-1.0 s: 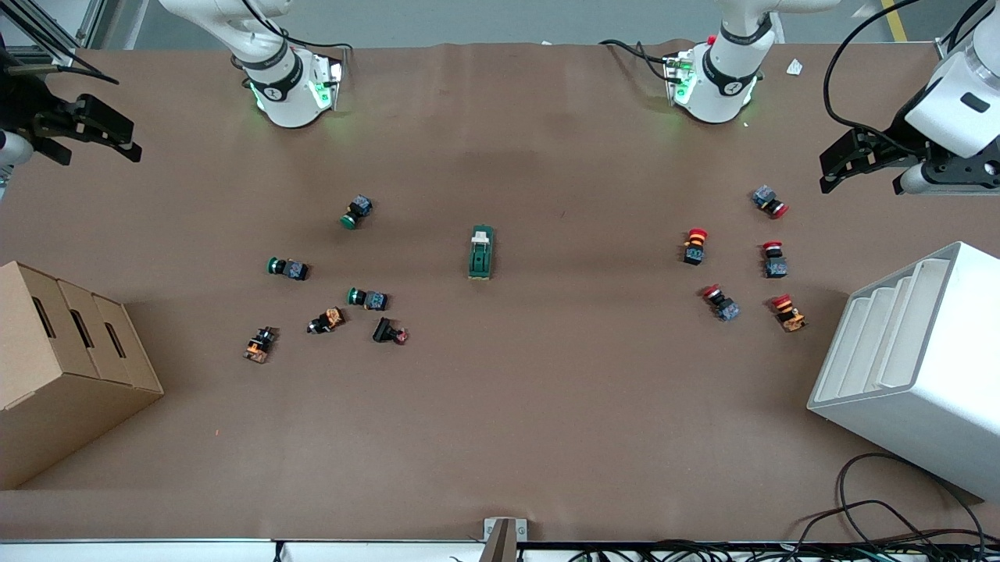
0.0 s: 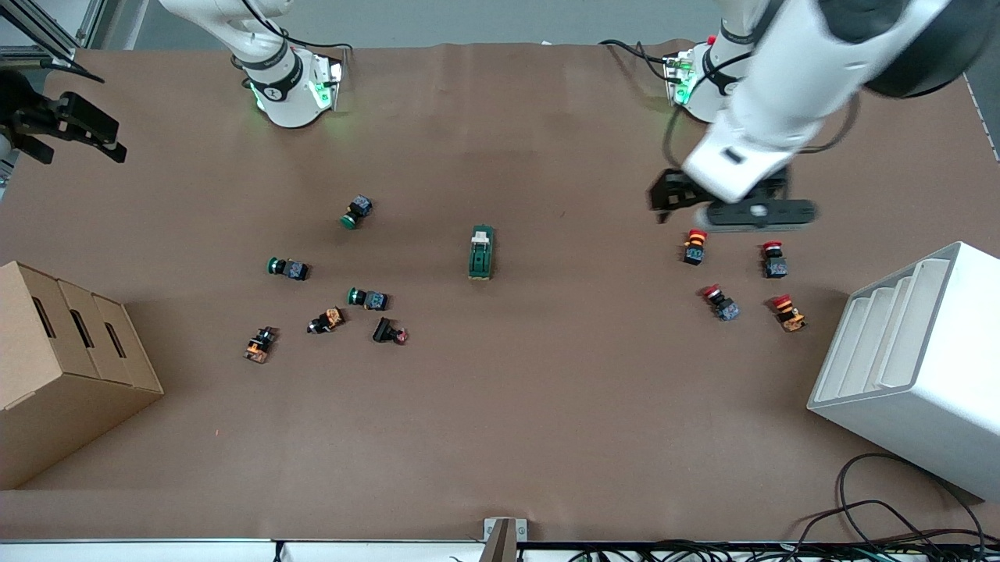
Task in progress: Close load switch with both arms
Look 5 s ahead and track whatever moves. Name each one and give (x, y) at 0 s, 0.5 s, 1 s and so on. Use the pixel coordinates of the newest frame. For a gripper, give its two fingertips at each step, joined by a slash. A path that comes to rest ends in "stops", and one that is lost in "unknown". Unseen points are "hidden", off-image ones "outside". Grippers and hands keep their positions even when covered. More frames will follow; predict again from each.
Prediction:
robot's left gripper: (658, 219)/(718, 218) (534, 228)/(586, 220) (471, 225)/(513, 213) (459, 226)/(496, 219) (462, 219)/(498, 217) (465, 227)/(501, 227) stops
robot's right gripper: (55, 159)/(123, 158) (101, 220)/(164, 218) (221, 228)/(273, 242) (340, 230)/(382, 256) (419, 239)/(454, 268) (451, 237)/(484, 262) (466, 230)/(498, 252) (479, 231)/(509, 252) (479, 232)/(509, 254) (477, 246)/(507, 270) (476, 258)/(506, 283)

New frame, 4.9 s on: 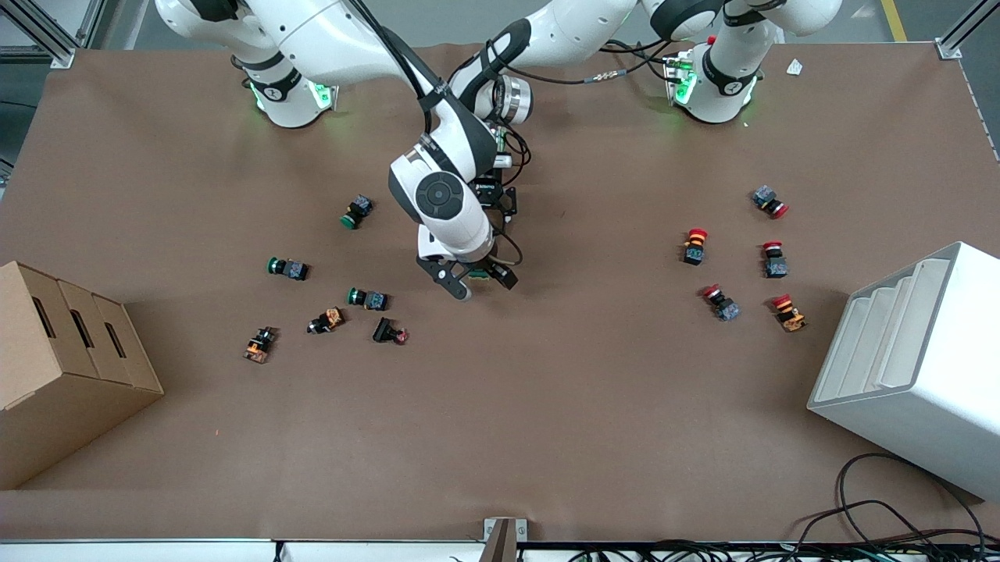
robot's left gripper: (465, 232)/(501, 234) (465, 233)/(502, 234) (465, 235)/(502, 236) (465, 234)/(501, 234) (452, 226)/(491, 220) (471, 245)/(516, 232) (552, 276)/(609, 264) (677, 285)/(743, 275) (787, 257)/(856, 255) (831, 214)/(899, 216) (823, 183)/(889, 185)
robot's right gripper: (476, 257)/(506, 282) (477, 264)/(507, 289) (474, 277)/(504, 302) (403, 315)/(439, 336) (255, 307)/(306, 315) (145, 270)/(203, 268) (83, 255)/(147, 254) (58, 253)/(125, 254) (63, 234)/(129, 234) (43, 201)/(112, 202) (35, 189)/(106, 190)

